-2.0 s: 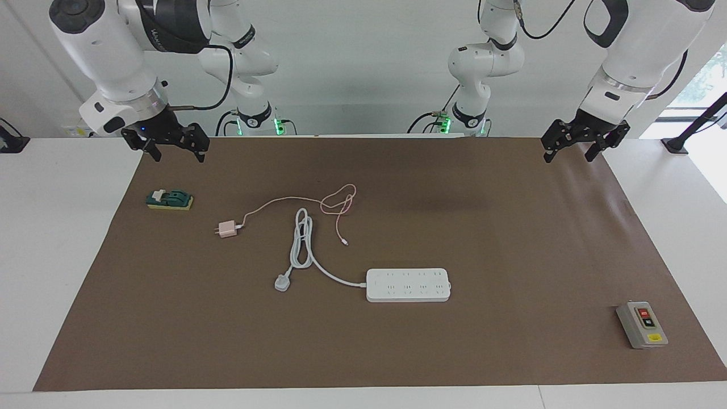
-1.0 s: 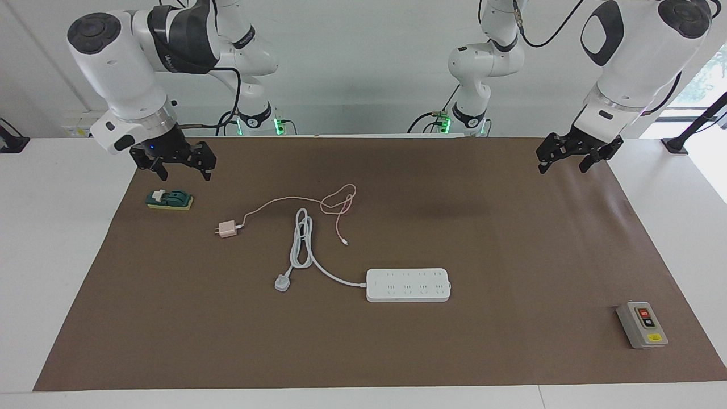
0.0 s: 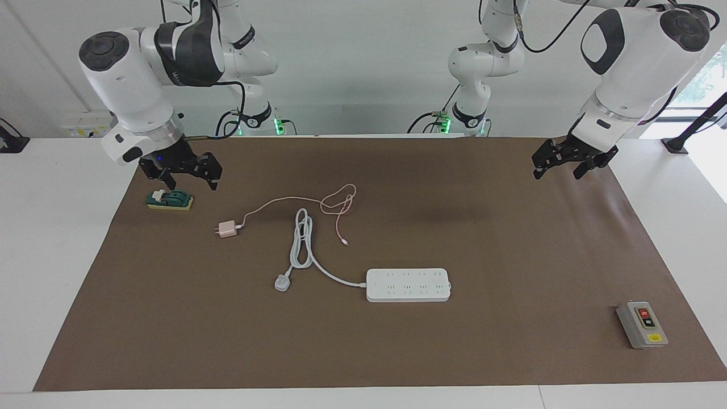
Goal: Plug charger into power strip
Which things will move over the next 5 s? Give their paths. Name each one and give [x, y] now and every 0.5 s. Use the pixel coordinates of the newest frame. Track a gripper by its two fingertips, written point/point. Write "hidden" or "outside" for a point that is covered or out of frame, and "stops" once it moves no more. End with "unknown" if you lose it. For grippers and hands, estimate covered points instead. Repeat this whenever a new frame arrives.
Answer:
pink charger with cable: [227, 228] [227, 228] [227, 228] [227, 228] [227, 228] [227, 228] [227, 228] [236, 226] [254, 222] [283, 214] [330, 214]
robot's left gripper: [533, 178]/[568, 178] [499, 178]/[523, 186] [462, 186]/[472, 205] [426, 217]/[427, 238] [415, 235]/[412, 254] [413, 234]/[408, 250] [393, 229]/[389, 245] [386, 210]/[384, 227] stops
robot's right gripper: [176, 184]/[208, 193] [205, 180]/[218, 204] [219, 197]/[217, 226] [215, 206]/[217, 233] [218, 212]/[221, 236] [222, 214]/[223, 239] [224, 215]/[225, 239] [233, 223]/[234, 235] [257, 217]/[257, 231] [288, 208]/[288, 222] [331, 210]/[331, 223]

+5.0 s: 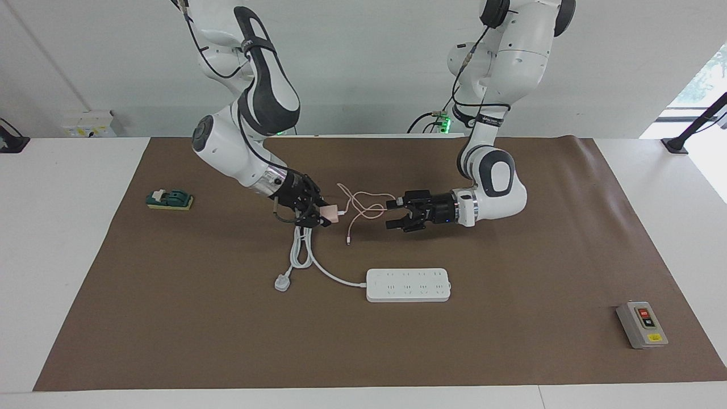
pink charger with cable: [328, 214] [352, 222] [368, 226] [377, 227] [382, 226] stops
robot's left gripper: [389, 206]/[388, 225] [389, 207]/[388, 226] [386, 210]/[385, 228] [381, 214]/[381, 231] [383, 217]/[382, 235] [386, 219]/[386, 236] [394, 220]/[392, 238] [388, 223]/[387, 235] stops
robot's right gripper: [327, 210]/[327, 224] [352, 220]/[352, 234] [366, 223]/[366, 237] [376, 221]/[376, 235] [379, 219]/[380, 233] [379, 222]/[379, 236] [379, 222]/[379, 236] [379, 222]/[379, 236] [379, 222]/[379, 236] [375, 215]/[375, 243] [361, 218]/[362, 246]

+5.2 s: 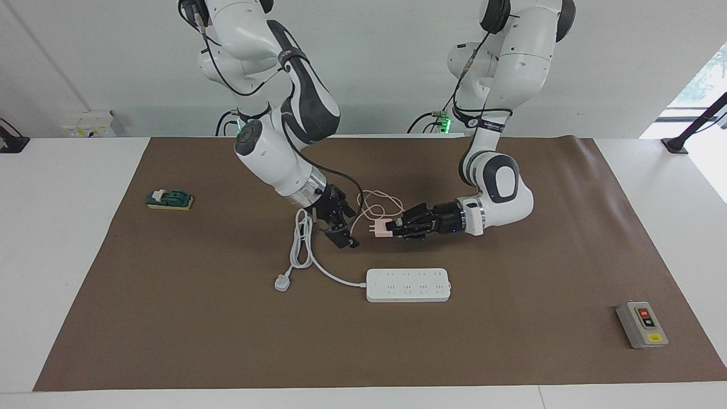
pink charger with cable: [384, 228] [393, 220] [412, 211] [454, 197] [525, 167] [542, 162] [548, 157] [558, 148] [565, 127] [563, 131] [534, 185]
robot's left gripper: [389, 227]/[389, 234] [397, 220]/[399, 227] [430, 207]/[435, 212] [492, 187]/[501, 189] [529, 168]/[539, 167] [544, 164]/[554, 162] [559, 163]/[570, 160] [560, 152]/[569, 147] [569, 129]/[578, 123] [570, 142]/[576, 134] [546, 184]/[547, 174]
robot's right gripper: [350, 217]/[353, 244] [282, 202]/[298, 224] [232, 174]/[262, 186] [207, 164]/[243, 171] [192, 154]/[230, 160] [191, 154]/[230, 160] [191, 154]/[230, 160] [185, 154]/[223, 160] [175, 154]/[215, 159] stops

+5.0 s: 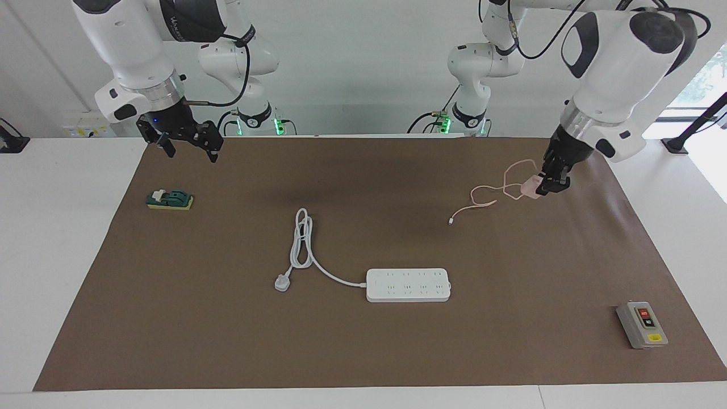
pink charger with cable: [533, 187] [500, 221] [479, 240] [458, 252] [446, 259] [444, 265] [443, 272] stops
robot's left gripper: [544, 187]/[545, 177] [506, 229]/[504, 218] [478, 251]/[475, 240] [460, 259]/[458, 248] [453, 264]/[451, 253] [450, 274]/[448, 263] stops

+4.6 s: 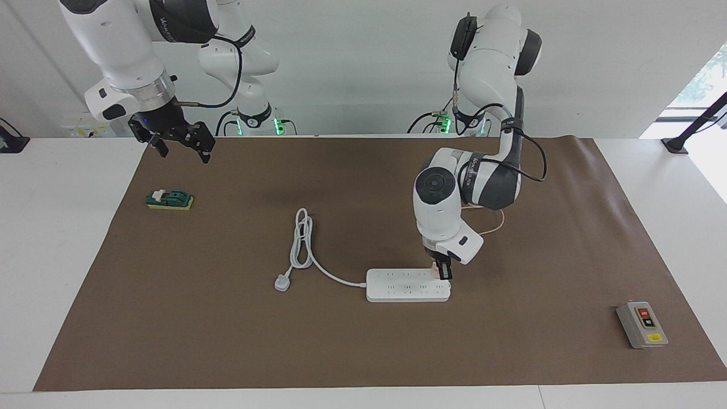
robot's left gripper: [445, 273]/[443, 263] [444, 274]/[442, 263] [444, 274]/[443, 264] [444, 273]/[443, 263] [444, 273]/[443, 263] [444, 274]/[443, 263] [444, 274]/[443, 263] [443, 274]/[443, 264] [446, 275]/[446, 254] [500, 252]/[500, 220] [562, 216]/[572, 188]

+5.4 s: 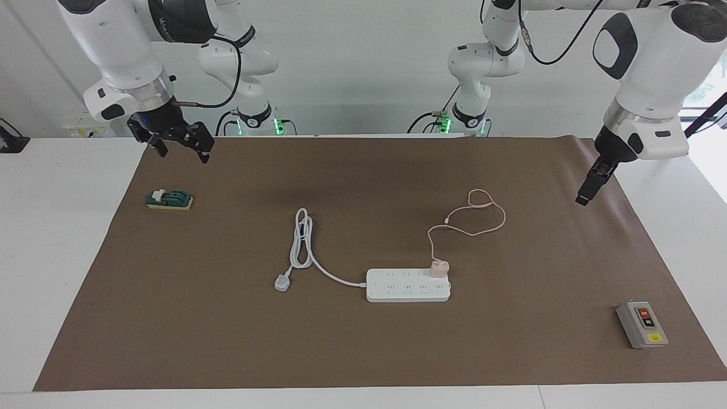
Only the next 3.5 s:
robot's left gripper: [593, 186]/[615, 165] [596, 146]/[627, 132] [587, 141]/[618, 129] [565, 142]/[602, 136] [544, 147]/[581, 145] [538, 146]/[576, 145] [535, 146]/[574, 146] [530, 145]/[569, 145]

